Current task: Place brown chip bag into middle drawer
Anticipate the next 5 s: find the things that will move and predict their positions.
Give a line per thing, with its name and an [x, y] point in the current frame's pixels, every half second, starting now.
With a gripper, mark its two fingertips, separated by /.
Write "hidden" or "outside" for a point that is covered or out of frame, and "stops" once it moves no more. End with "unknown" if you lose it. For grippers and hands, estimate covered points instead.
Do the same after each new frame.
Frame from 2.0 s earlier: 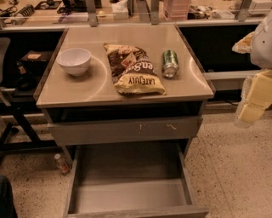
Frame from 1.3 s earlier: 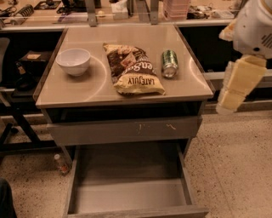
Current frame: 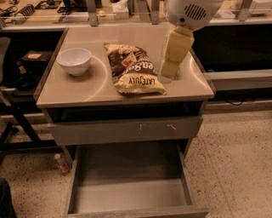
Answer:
robot gripper with yellow fingers: [164, 81]/[174, 22] [150, 72]/[158, 23] [143, 72]/[149, 27] [137, 75]/[144, 33] [134, 79]/[140, 40] [134, 83]/[140, 45] [136, 87]/[142, 49] [136, 91]/[141, 53] [136, 93]/[142, 56] [136, 92]/[141, 60] [136, 88]/[139, 67]

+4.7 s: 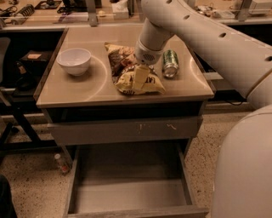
brown chip bag: [134, 69] [134, 67] [135, 66] [137, 65] [139, 64] [141, 67] [144, 71] [148, 75] [153, 80] [161, 98] [170, 136]
robot gripper with yellow fingers: [136, 91]/[140, 62] [136, 87]/[139, 69] [136, 84]/[138, 72] [137, 81]/[139, 73] [139, 78]/[139, 74] [140, 80]/[142, 76] [143, 84]/[145, 80] [147, 89]/[149, 84] [152, 95]/[153, 90] [160, 112]/[161, 107] [167, 148]/[169, 142]

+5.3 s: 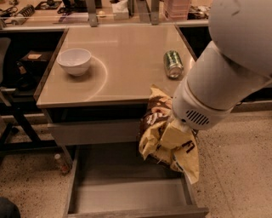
brown chip bag: [169, 136] [159, 158] [150, 182] [148, 182] [143, 178] [138, 176] [133, 181] [130, 185] [126, 189] [125, 188] [124, 187]
robot gripper with yellow fingers: [166, 148]/[168, 142] [155, 171]/[157, 165] [145, 196]/[147, 191] [143, 196]/[145, 191] [137, 188]/[139, 184] [131, 182]/[133, 178] [126, 187]/[128, 184] [123, 190]/[125, 186] [119, 193]/[121, 190] [116, 192]/[119, 188] [115, 190]/[117, 187]

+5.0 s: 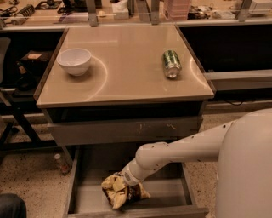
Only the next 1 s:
robot gripper with yellow fingers: [115, 190]/[117, 187] [114, 191]/[117, 186] [112, 192]/[116, 181]

